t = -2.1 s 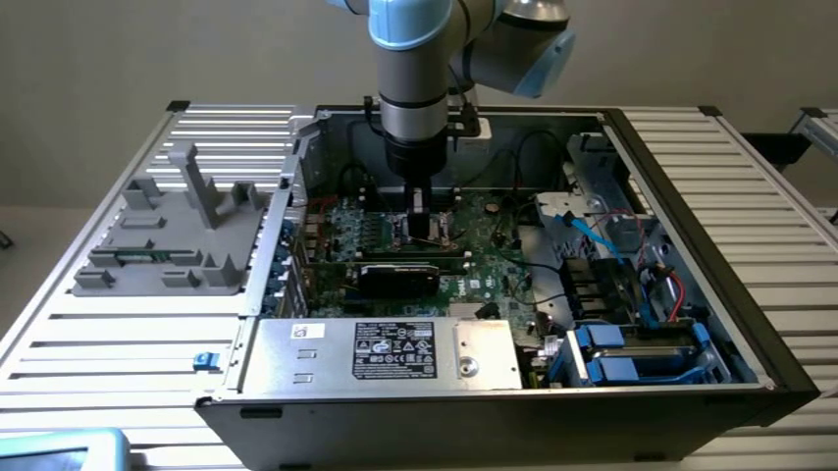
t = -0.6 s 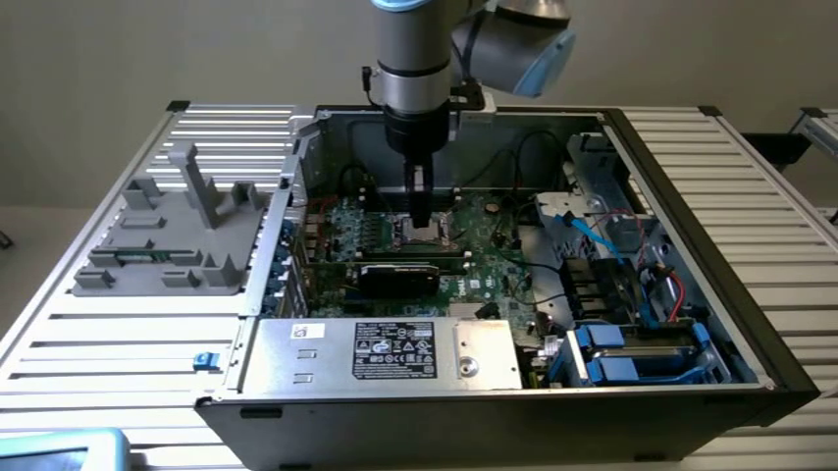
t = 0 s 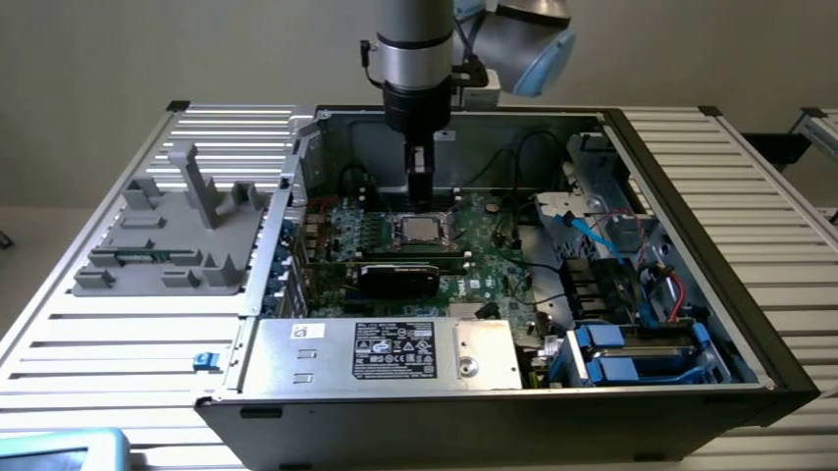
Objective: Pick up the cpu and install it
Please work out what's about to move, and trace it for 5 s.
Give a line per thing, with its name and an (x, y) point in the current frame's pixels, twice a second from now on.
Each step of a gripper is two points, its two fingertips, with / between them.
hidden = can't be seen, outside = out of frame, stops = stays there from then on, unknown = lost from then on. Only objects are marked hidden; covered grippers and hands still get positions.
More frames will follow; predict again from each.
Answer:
gripper: (422, 212)/(421, 185) (422, 200)/(421, 174) (422, 193)/(421, 166) (421, 187)/(420, 160) (422, 181)/(422, 154) (425, 175)/(424, 148) (426, 173)/(425, 146) (426, 173)/(425, 146) (426, 173)/(425, 146) (426, 173)/(425, 148) (426, 169)/(425, 154)

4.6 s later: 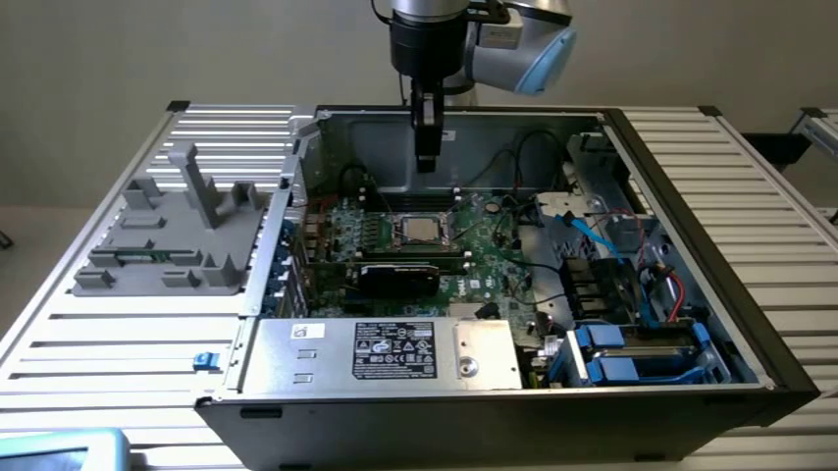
gripper: (426, 172)/(425, 150) (426, 168)/(425, 155) (425, 162)/(425, 161) (429, 162)/(429, 161) (442, 162)/(442, 161) (454, 163)/(454, 163) (463, 167)/(463, 167) (474, 173)/(474, 173) (485, 178)/(485, 178) (494, 184)/(494, 183) (499, 189)/(499, 189)

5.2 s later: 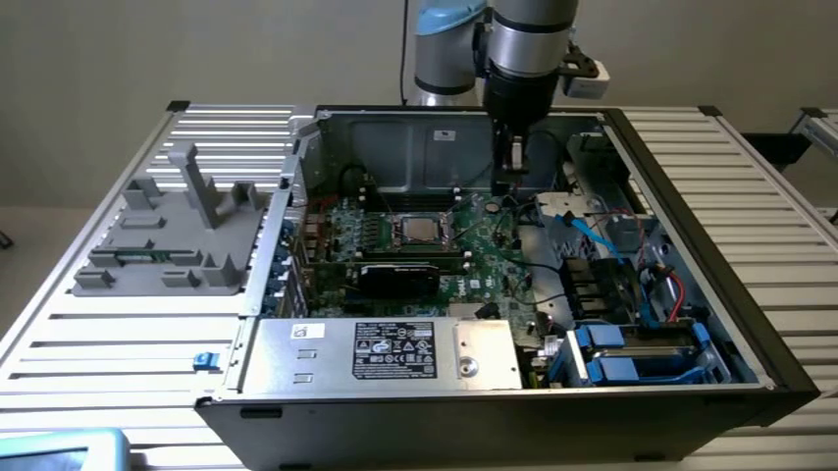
metal CPU socket retention plate: (462, 220) (462, 220) (462, 220) (462, 220) (462, 220) (462, 220) (460, 217) (452, 216) (445, 216) (438, 220) (430, 223)
gripper: (499, 191)/(499, 191) (498, 196)/(498, 196) (497, 201)/(497, 201) (497, 206)/(497, 206) (495, 210)/(495, 210) (490, 208)/(490, 208) (484, 205)/(484, 205) (472, 204)/(472, 203) (457, 203)/(457, 203) (443, 203)/(443, 203) (434, 204)/(434, 204)

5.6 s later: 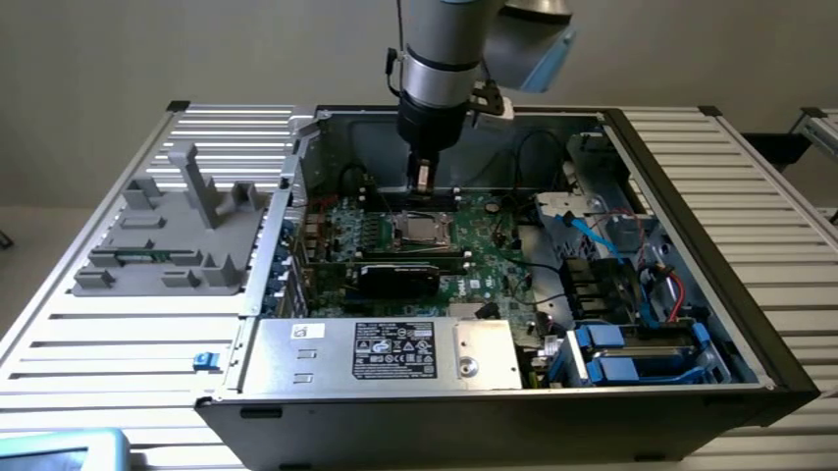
gripper: (415, 205)/(415, 205) (401, 210)/(401, 210) (398, 215)/(398, 214) (398, 219)/(398, 219) (398, 224)/(398, 223) (398, 226)/(398, 225) (398, 226)/(398, 226) (397, 227)/(397, 227) (395, 227)/(395, 227) (389, 222)/(389, 222) (383, 211)/(383, 211)

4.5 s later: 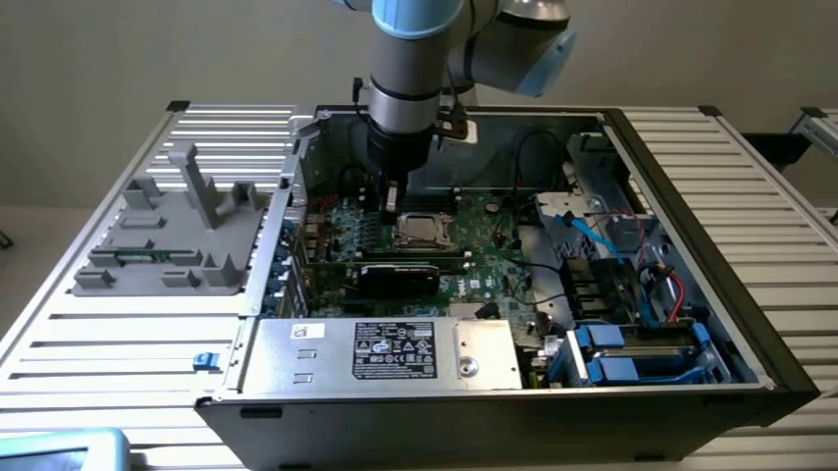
gripper: (389, 222)/(389, 222) (383, 211)/(383, 211) (381, 199)/(381, 198) (380, 186)/(380, 186) (379, 172)/(379, 172) (379, 164)/(379, 164) stops

